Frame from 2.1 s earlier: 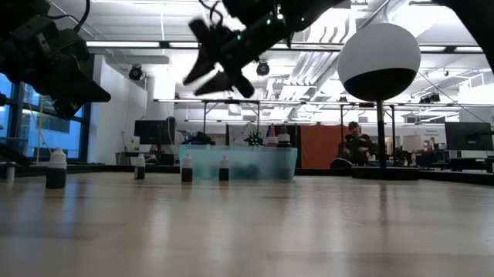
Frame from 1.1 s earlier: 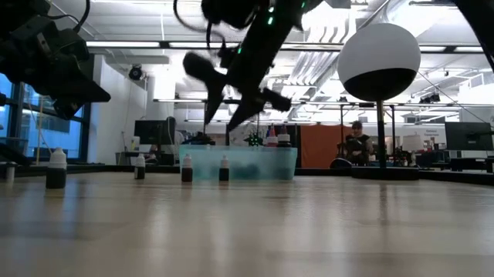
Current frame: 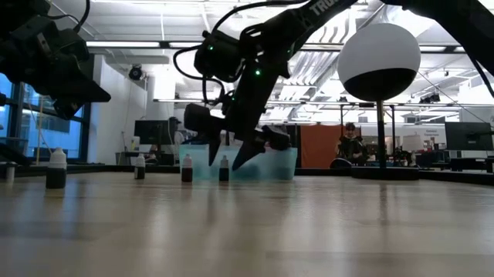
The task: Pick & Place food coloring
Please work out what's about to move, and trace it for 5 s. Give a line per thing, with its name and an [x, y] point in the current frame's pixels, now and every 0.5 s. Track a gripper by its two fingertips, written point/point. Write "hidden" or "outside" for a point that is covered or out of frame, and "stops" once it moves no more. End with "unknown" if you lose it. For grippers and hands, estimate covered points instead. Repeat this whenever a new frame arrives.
small food coloring bottle: [224, 168] [219, 168] [212, 165] [205, 161] [197, 165] [189, 172] [184, 175] stops
robot's right gripper: [211, 164]/[232, 169] [211, 164]/[224, 168] [213, 166]/[219, 168] [205, 164]/[211, 166] [208, 102]/[208, 102] [205, 90]/[206, 91] [183, 82]/[187, 89] [180, 52]/[189, 65] [180, 102]/[189, 110] [185, 149]/[192, 153] [177, 153]/[185, 155]

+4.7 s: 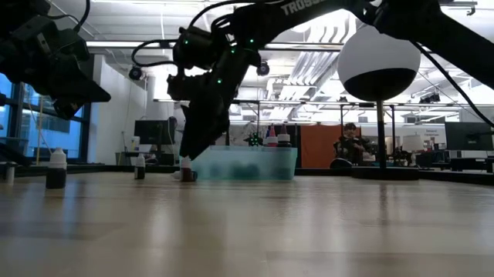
robot's right gripper: [184, 155]/[190, 158] [177, 153]/[185, 155] [169, 154]/[178, 156] [170, 163]/[180, 164] [172, 164]/[184, 166] [174, 165]/[186, 168] [178, 169]/[189, 171] [178, 171]/[189, 173] [178, 170]/[189, 171] [171, 142]/[181, 145] [170, 127]/[181, 133]

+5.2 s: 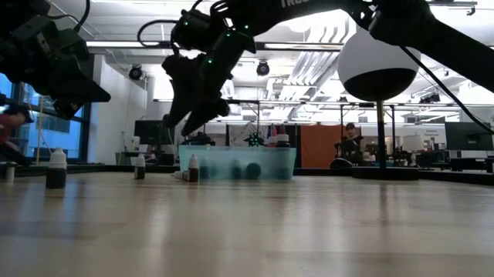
small red food coloring bottle: [194, 169] [194, 169] [194, 169] [194, 169] [194, 169] [193, 169] [193, 169] [198, 144] [200, 83] [214, 85] [202, 117]
robot's right gripper: [170, 126]/[182, 134] [192, 147]/[203, 149] [195, 176]/[206, 177] [185, 172]/[196, 173] [185, 173]/[197, 173] [186, 172]/[196, 173] [189, 172]/[192, 173] [191, 152]/[195, 154] [193, 79]/[197, 82] [207, 86]/[211, 89] [194, 118]/[198, 121]

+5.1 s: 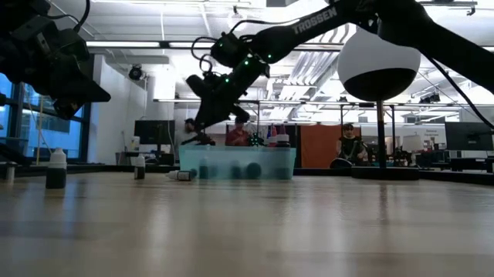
small red food coloring bottle: [200, 124] [203, 138] [205, 150] [207, 162] [207, 165] stops
robot's right gripper: [195, 124]/[199, 126] [198, 138]/[203, 140] [197, 152]/[203, 154] [198, 156]/[203, 158] [196, 156]/[204, 159] [191, 151]/[200, 155] [186, 80]/[192, 85] outside outside outside outside

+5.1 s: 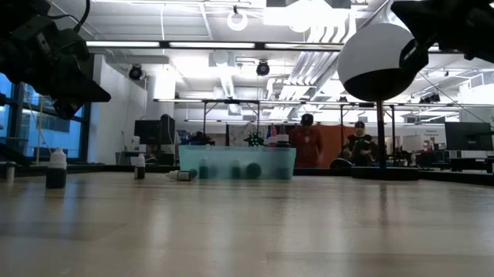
robot's left gripper: [110, 99]/[110, 99] [110, 99]/[110, 99] [110, 99]/[110, 99] [111, 100]/[111, 100] [114, 100]/[114, 100] [120, 82]/[119, 80] [142, 55]/[137, 42] [164, 75]/[154, 67] [176, 115]/[168, 107] [188, 140]/[182, 136] [183, 154]/[175, 151]
robot's right gripper: [390, 4]/[390, 4] [388, 46]/[388, 46] [402, 79]/[402, 79] stops

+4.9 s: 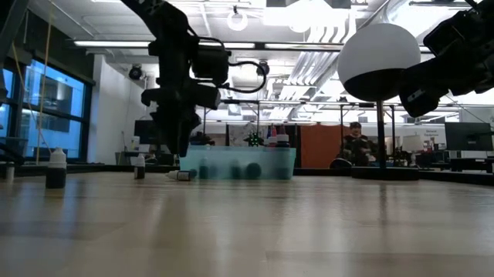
small food coloring bottle: [181, 175] [181, 175] [181, 175] [181, 175] [180, 175] [180, 175] [179, 175] [182, 175] [190, 177] stops
robot's left gripper: [183, 153]/[176, 151] [175, 165]/[167, 164] [174, 173]/[166, 172] [177, 173]/[171, 173] [168, 179]/[162, 180] [169, 180]/[162, 180] [166, 180]/[163, 180] [162, 174]/[162, 174] [167, 169]/[167, 169] [178, 166]/[177, 166] [198, 162]/[190, 163]

